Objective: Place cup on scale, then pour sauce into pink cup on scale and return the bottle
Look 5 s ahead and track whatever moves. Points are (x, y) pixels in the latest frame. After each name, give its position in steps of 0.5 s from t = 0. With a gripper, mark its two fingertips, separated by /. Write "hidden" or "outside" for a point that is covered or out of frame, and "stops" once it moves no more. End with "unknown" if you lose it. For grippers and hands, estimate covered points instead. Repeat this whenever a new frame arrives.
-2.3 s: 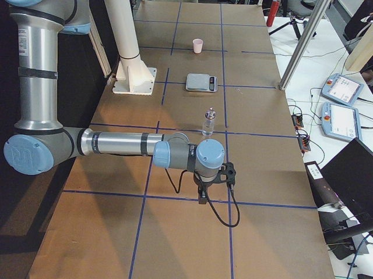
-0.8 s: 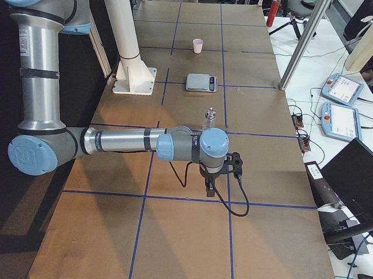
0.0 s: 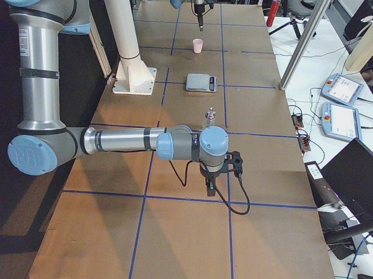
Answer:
pink cup: (198, 46) (198, 46) (197, 46) (197, 45) (197, 44) (205, 43) (203, 57) (201, 70) (198, 73) stops
robot's left gripper: (200, 28)/(201, 32) (197, 36)/(198, 40) (197, 38)/(197, 43) (196, 42)/(197, 44) (197, 41)/(197, 41) (203, 40)/(203, 40) (202, 55)/(203, 55) (199, 68)/(199, 68) (195, 71)/(195, 71) stops
robot's right gripper: (208, 170)/(210, 191) (209, 169)/(211, 190) (209, 169)/(211, 190) (210, 168)/(212, 189) (212, 165)/(215, 185) (215, 161)/(218, 182) stops

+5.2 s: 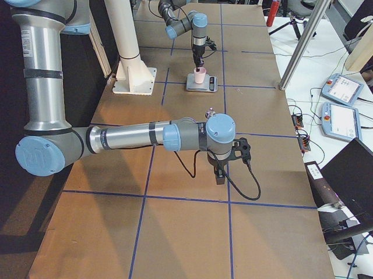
robot's left gripper: (198, 72)/(198, 72) (198, 72)/(199, 73) (198, 67)/(201, 72) (200, 54)/(204, 60) (212, 36)/(215, 41) (221, 19)/(223, 24) (226, 7)/(226, 13) stops
robot's right gripper: (215, 159)/(219, 179) (215, 160)/(218, 180) (216, 158)/(219, 179) (215, 147)/(217, 167) (206, 108)/(205, 126) (203, 89)/(200, 104) (199, 96)/(197, 109) (202, 107)/(199, 119) (207, 113)/(205, 124) (209, 117)/(207, 128) (210, 119)/(208, 129)

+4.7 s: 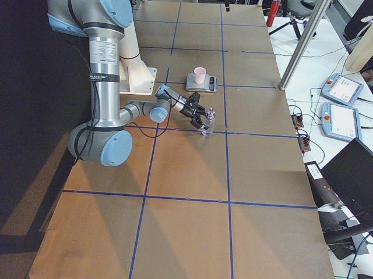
clear glass sauce bottle: (209, 123) (210, 114) (211, 106) (212, 98) (211, 90) (210, 83) (210, 77) stops
robot's left gripper: (228, 6)/(228, 12) (228, 6)/(228, 13) (228, 6)/(228, 13) (227, 5)/(225, 12) outside/(226, 3) outside stops
robot's right gripper: (210, 118)/(208, 129) (211, 119)/(209, 129) (214, 114)/(214, 121) (212, 98)/(215, 103) (215, 87)/(219, 88) (212, 84)/(215, 78) (211, 84)/(214, 75) (212, 81)/(215, 71) (214, 77)/(216, 66) (213, 78)/(215, 68) (211, 82)/(213, 74)

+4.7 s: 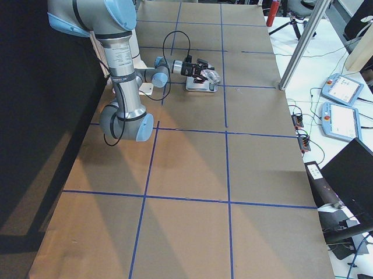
clear glass sauce bottle: (210, 75) (209, 75) (208, 78) (208, 85) (208, 92) (208, 103) (207, 110) (206, 116) (205, 119) stops
robot's right gripper: (212, 79)/(215, 70) (210, 82)/(213, 76) (209, 80)/(212, 77) (210, 84)/(213, 84) (209, 92)/(212, 97) (209, 102)/(210, 110) (209, 112)/(209, 120) (208, 116)/(207, 124) (207, 121)/(206, 129) stops

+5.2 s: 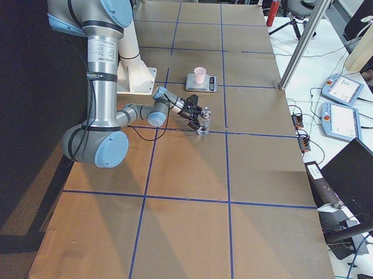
robot's left gripper: outside outside outside outside outside/(216, 1) outside stops
robot's right gripper: (206, 118)/(205, 129) (202, 119)/(201, 130) (191, 119)/(189, 130) (181, 116)/(179, 127) (187, 118)/(188, 131) (198, 147)/(203, 165) (200, 171)/(204, 188) (199, 174)/(200, 194) (200, 170)/(200, 190) stops

